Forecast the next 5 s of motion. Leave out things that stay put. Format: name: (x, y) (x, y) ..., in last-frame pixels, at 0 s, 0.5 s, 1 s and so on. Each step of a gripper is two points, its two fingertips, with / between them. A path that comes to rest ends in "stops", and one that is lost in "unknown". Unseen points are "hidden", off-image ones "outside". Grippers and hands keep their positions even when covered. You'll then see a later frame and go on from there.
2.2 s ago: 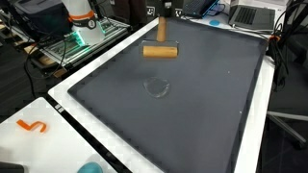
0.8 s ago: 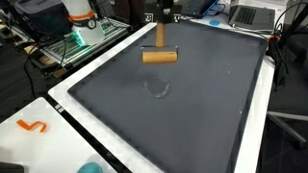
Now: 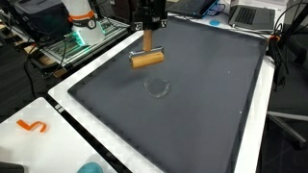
wooden hand roller: (147, 52) (145, 47) (143, 33) (144, 27) (143, 27) (140, 49) (140, 66) (143, 76) (147, 79) (152, 82) (155, 83)
gripper: (154, 30)/(147, 25) (152, 22)/(142, 17) (150, 2)/outside outside outside (149, 25)/(137, 21) (148, 45)/(137, 41) (149, 56)/(138, 52) (151, 59)/(140, 56) (155, 62)/(145, 59) (159, 63)/(147, 60)

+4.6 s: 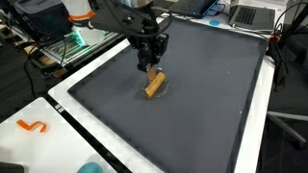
wooden hand roller: (154, 83) (156, 83) (158, 84) (160, 85) (163, 86) (166, 86) (168, 86) (172, 86) (178, 74) (177, 50) (174, 32)
gripper: (157, 63)/(146, 60) (159, 63)/(148, 60) (162, 64)/(151, 61) (164, 65)/(152, 62) (167, 65)/(156, 63) (171, 66)/(159, 63) (172, 66)/(160, 64) (176, 64)/(163, 62) (181, 49)/(168, 49) (187, 16)/(172, 17) (186, 0)/(173, 1)

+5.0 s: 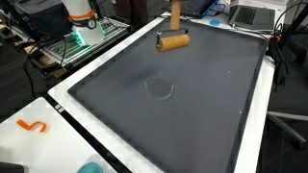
wooden hand roller: (174, 32) (174, 34) (174, 40) (172, 43) (171, 46) (169, 47) (168, 48) (171, 45) (170, 45) (168, 46) (167, 51)
gripper: (186, 0)/(173, 1) (187, 6)/(177, 6) (187, 15)/(179, 15) (186, 23)/(179, 22) (185, 25)/(179, 24) (184, 27)/(177, 25) (184, 27)/(177, 25) (185, 25)/(178, 22) (184, 24)/(176, 20) (180, 21)/(172, 16) (172, 25)/(166, 18)

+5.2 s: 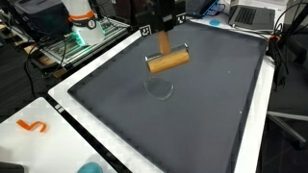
wooden hand roller: (167, 55) (159, 66) (152, 74) (145, 80) (139, 81) (133, 82) (128, 83) (124, 80) (124, 76) (130, 68) (139, 58)
gripper: (167, 31)/(161, 22) (149, 47)/(146, 36) (138, 59)/(137, 47) (126, 67)/(127, 55) (117, 68)/(120, 56) (111, 68)/(115, 56) (107, 67)/(111, 56) (104, 64)/(109, 54) (107, 59)/(110, 49) (119, 48)/(120, 40) (134, 37)/(133, 31)

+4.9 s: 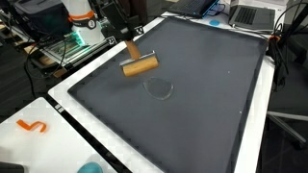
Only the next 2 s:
wooden hand roller: (138, 61) (144, 51) (149, 41) (152, 34) (155, 29)
gripper: (131, 40)/(130, 33) (142, 29)/(139, 23) (152, 17)/(147, 12) (157, 9)/(151, 5) (161, 1)/outside

